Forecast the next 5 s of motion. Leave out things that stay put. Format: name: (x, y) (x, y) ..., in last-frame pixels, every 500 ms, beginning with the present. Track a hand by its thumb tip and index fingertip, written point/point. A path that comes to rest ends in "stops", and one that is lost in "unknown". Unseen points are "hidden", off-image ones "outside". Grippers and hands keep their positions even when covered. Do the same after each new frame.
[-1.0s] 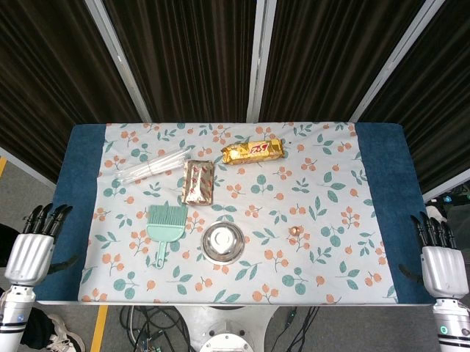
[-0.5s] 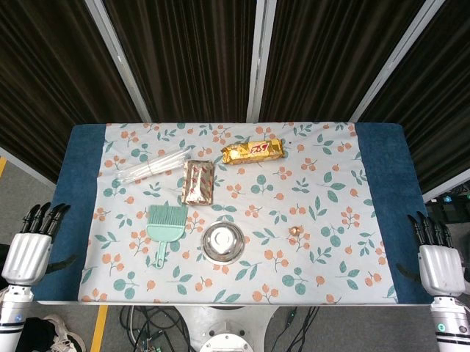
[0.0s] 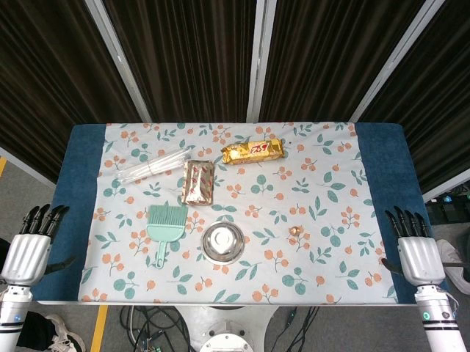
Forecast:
right robot hand: (382, 260)/(386, 211) (347, 243)/(332, 199) (313, 238)/(293, 199) (302, 235)/(284, 205) (299, 233)/(286, 213) (298, 232)/(288, 217) (297, 231)/(290, 220) (296, 230)/(292, 224) stops

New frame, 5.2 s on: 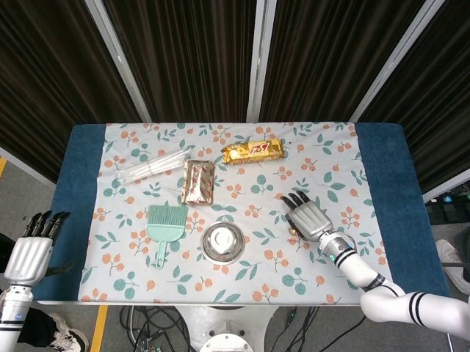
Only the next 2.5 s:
right robot hand: (295, 229)/(293, 227) (295, 221)/(292, 218) (297, 221)/(294, 218) (298, 224)/(295, 222) (300, 231)/(289, 217) (333, 235)/(322, 192)

